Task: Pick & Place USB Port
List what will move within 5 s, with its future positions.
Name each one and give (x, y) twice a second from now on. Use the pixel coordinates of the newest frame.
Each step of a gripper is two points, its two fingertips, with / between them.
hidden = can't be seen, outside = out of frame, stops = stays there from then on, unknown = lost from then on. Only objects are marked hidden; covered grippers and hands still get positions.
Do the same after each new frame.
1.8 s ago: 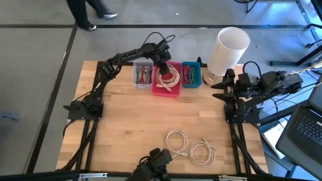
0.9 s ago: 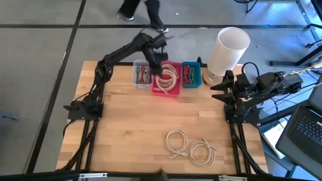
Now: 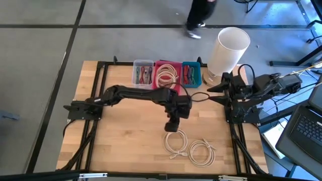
white coiled cable: (176, 143) (176, 143) (176, 143) (176, 143) (175, 137) (174, 109) (170, 85) (168, 78) stops
robot's left gripper: (179, 123)/(177, 127) (178, 127)/(178, 132) (179, 128)/(179, 133) (177, 129)/(177, 134) (178, 129)/(178, 130) (178, 106)/(178, 106) (170, 68)/(170, 68) (167, 70)/(167, 70) (168, 70)/(168, 71) (167, 64)/(168, 69) (171, 57)/(172, 63)
robot's right gripper: (209, 98)/(207, 91) (208, 101)/(207, 93) (207, 103)/(206, 95) (207, 105)/(205, 98) (207, 105)/(205, 98) (207, 106)/(205, 99) (202, 103)/(201, 97) (203, 97)/(203, 90) (210, 94)/(210, 87) (211, 94)/(211, 87) (217, 87)/(215, 81)

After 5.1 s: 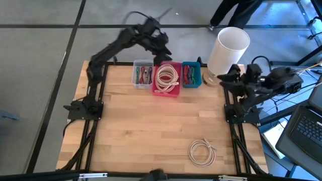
white coiled cable: (202, 153) (202, 153) (202, 153) (202, 153) (202, 153) (202, 153) (202, 153) (201, 154) (200, 151) (180, 116) (166, 72)
robot's left gripper: (171, 55)/(172, 61) (151, 46)/(149, 53) (125, 73)/(123, 78) (123, 78)/(123, 80) (122, 80)/(123, 82) stops
robot's right gripper: (219, 84)/(217, 78) (209, 83)/(210, 72) (221, 78)/(222, 71) (218, 96)/(219, 90) (214, 115)/(215, 112) (209, 127)/(211, 126) (207, 145)/(210, 142) (204, 146)/(208, 143) (205, 144)/(205, 143) (185, 115)/(186, 114) (172, 62)/(172, 62)

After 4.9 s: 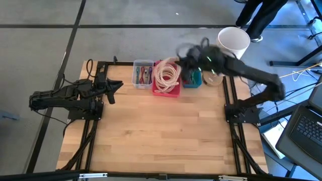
robot's right gripper: (175, 63)/(176, 62) (164, 64)/(164, 64) (168, 65)/(168, 64) (169, 68)/(170, 68) (168, 70)/(172, 66) (167, 56)/(171, 51) (167, 64)/(172, 59) (181, 70)/(186, 63) (194, 84)/(196, 83) (184, 97)/(184, 97) (193, 103)/(193, 103)

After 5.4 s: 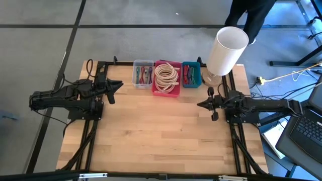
robot's left gripper: (123, 82)/(124, 84) (123, 82)/(124, 84) (123, 82)/(124, 84) (123, 82)/(124, 84) (123, 84)/(123, 85) (123, 94)/(123, 96) (124, 94)/(124, 97) (125, 96)/(125, 98) (124, 98)/(124, 100) (129, 100)/(129, 102) (129, 100)/(129, 102)

